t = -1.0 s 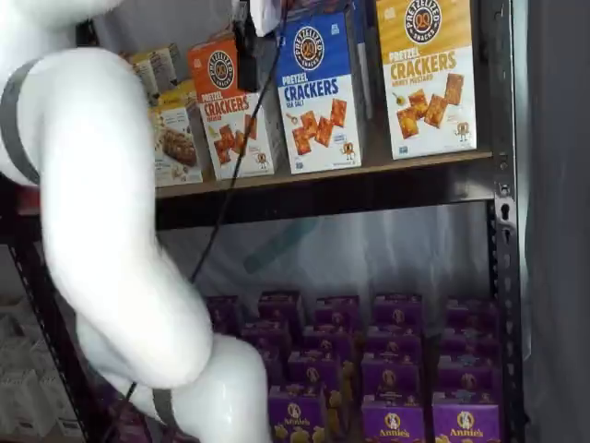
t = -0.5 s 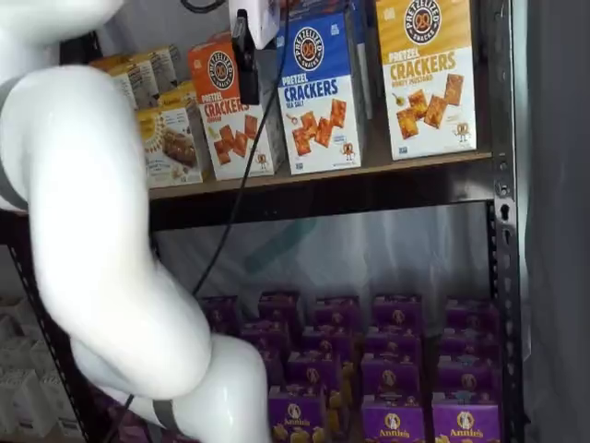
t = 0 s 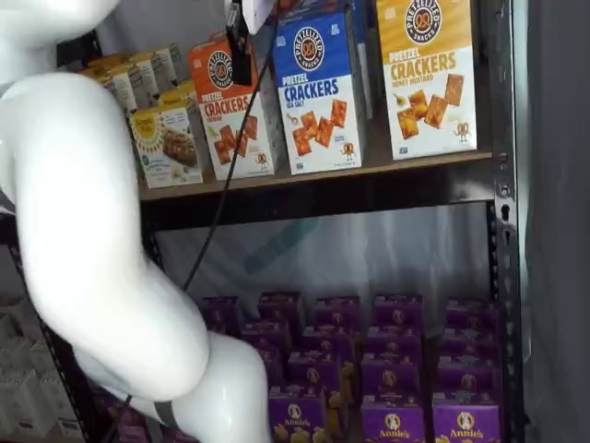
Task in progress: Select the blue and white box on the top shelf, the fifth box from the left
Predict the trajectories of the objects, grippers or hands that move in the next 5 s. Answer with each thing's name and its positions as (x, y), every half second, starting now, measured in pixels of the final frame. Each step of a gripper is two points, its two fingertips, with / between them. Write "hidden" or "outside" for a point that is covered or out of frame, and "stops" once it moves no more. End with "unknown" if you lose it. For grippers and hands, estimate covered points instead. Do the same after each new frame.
robot gripper: (242, 85)/(251, 78) (245, 55)/(254, 50) (264, 50)/(273, 45) (283, 45)/(291, 41) (292, 53)/(301, 47) (297, 60)/(306, 53) (298, 64)/(307, 56) (297, 66)/(306, 58) (297, 67)/(306, 60) (296, 66)/(304, 61) (290, 66)/(299, 61)

